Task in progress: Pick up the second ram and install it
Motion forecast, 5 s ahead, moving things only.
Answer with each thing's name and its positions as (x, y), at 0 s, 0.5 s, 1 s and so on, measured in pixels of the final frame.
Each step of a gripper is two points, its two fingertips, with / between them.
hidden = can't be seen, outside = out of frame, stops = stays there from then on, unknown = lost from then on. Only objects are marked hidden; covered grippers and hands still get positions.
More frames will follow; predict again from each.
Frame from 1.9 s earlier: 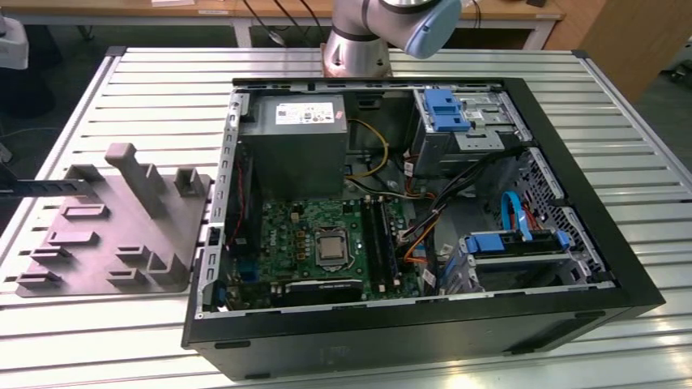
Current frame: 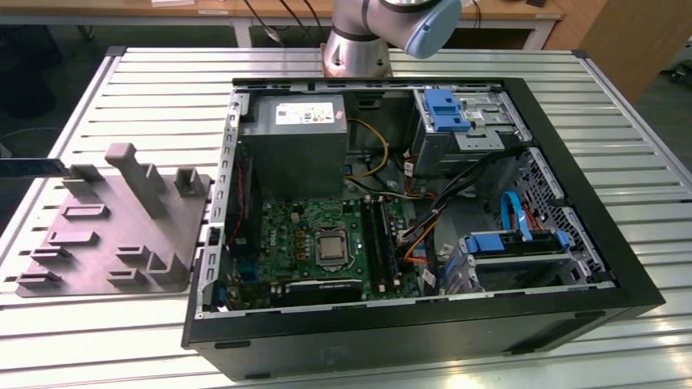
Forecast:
blue RAM stick: (0, 169) (0, 165) (0, 162) (0, 158) (0, 155) (4, 153) (12, 153) (19, 153) (38, 153) (62, 152) (81, 152)
gripper: outside outside outside outside outside outside outside (13, 159)/(13, 161) (34, 159)/(34, 160) (56, 158)/(55, 159) (77, 157)/(76, 158)

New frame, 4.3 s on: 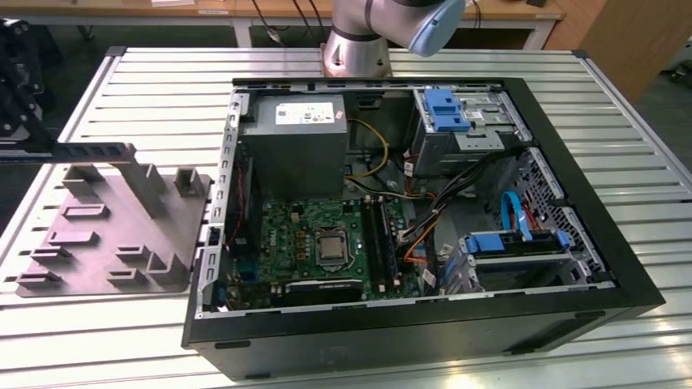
blue RAM stick: (55, 152) (73, 152) (93, 152) (114, 152) (135, 151) (156, 151) (177, 150) (200, 150) (223, 149) (247, 149) (270, 149)
gripper: (47, 158)/(47, 159) (69, 158)/(68, 159) (88, 157)/(88, 158) (107, 157)/(107, 158) (129, 156)/(128, 157) (150, 155)/(149, 156) (172, 155)/(171, 156) (195, 154)/(195, 155) (219, 154)/(219, 155) (242, 153)/(242, 154) (265, 153)/(265, 154)

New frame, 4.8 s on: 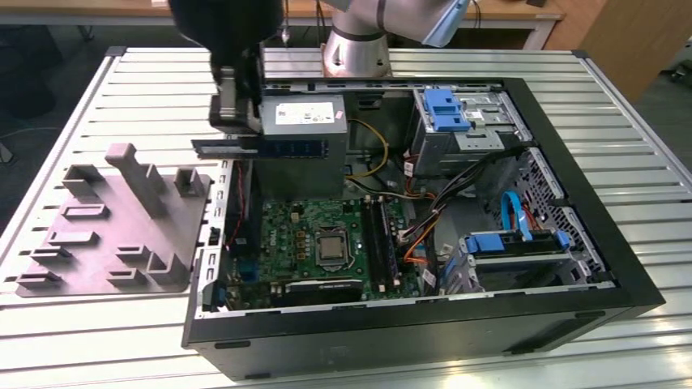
blue RAM stick: (261, 149) (283, 148) (303, 148) (320, 148) (336, 148) (338, 152) (341, 156) (343, 159) (345, 163) (346, 166) (347, 168)
gripper: (256, 153)/(256, 154) (278, 153)/(278, 154) (301, 152)/(301, 153) (329, 152)/(329, 153) (330, 152)/(330, 153) (330, 155)/(330, 156) (334, 159)/(334, 160) (340, 162)/(340, 163) (341, 167)/(341, 168) (342, 170)/(342, 171) (344, 173)/(344, 174)

